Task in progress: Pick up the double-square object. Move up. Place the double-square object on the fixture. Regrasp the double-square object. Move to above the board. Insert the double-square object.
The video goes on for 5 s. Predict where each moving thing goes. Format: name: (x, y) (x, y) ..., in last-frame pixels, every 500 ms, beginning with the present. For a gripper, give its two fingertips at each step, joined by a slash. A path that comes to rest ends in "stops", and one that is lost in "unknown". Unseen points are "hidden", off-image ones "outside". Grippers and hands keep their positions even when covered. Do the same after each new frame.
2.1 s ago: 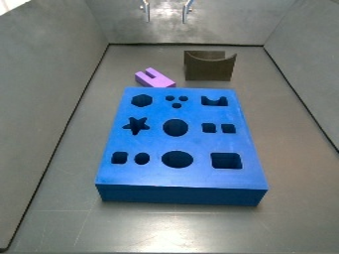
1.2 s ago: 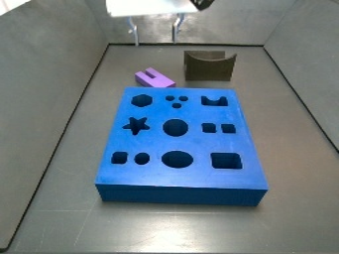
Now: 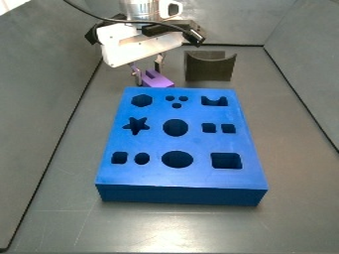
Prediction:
purple double-square peg: (156, 82) (156, 82) (157, 77) (157, 71) (158, 64) (158, 46) (157, 24) (156, 11) hidden hidden hidden
gripper: (158, 78)/(143, 84) (156, 79)/(144, 84) (155, 80)/(143, 84) (158, 75)/(146, 80) (157, 59)/(144, 63) (157, 44)/(144, 48) (156, 20)/(142, 24) outside/(145, 1) outside outside outside

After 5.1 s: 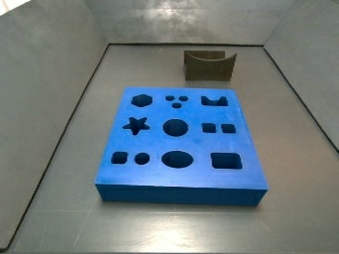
purple double-square peg: hidden (201, 1) (210, 2) (213, 16) (211, 38) (211, 47) (211, 57) stops
gripper: outside (209, 3)/(193, 2) (218, 3)/(202, 3) (217, 27)/(203, 27) (216, 49)/(202, 49) (223, 63)/(194, 62) (228, 44)/(197, 44) (233, 22)/(200, 21) (241, 1)/outside stops

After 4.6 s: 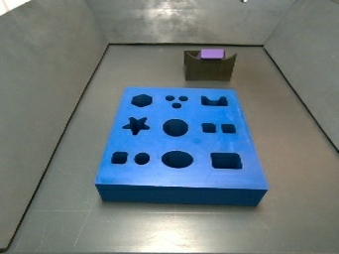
purple double-square peg: (211, 59) (211, 59) (211, 59) (211, 59) (211, 59) (211, 59) (211, 59) (211, 59) (211, 59) (211, 44) (211, 14)
gripper: (242, 3)/outside (240, 1)/outside outside outside outside (230, 12)/(195, 11) (225, 35)/(193, 35) (223, 53)/(192, 53) (224, 57)/(193, 57) (217, 44)/(203, 44) (218, 15)/(204, 14)

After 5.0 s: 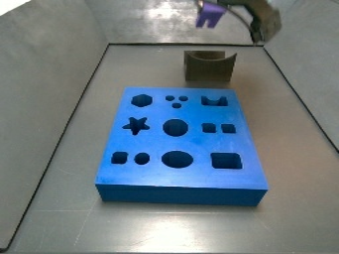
purple double-square peg: (211, 14) hidden hidden hidden hidden hidden hidden hidden (159, 0) (175, 1) (199, 8)
gripper: (218, 15)/(204, 14) outside outside outside outside outside outside outside outside outside outside

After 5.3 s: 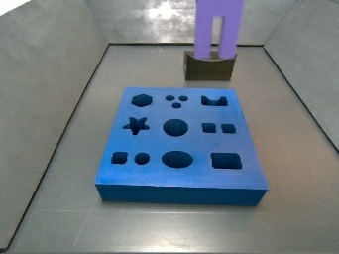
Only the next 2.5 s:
purple double-square peg: (218, 18) (229, 53) (235, 81) (235, 99) (225, 102) (219, 103)
gripper: (236, 0)/(205, 1) (244, 45)/(216, 46) (251, 74)/(225, 75) (240, 94)/(216, 95) (238, 93)/(214, 94) (225, 105)/(202, 105)

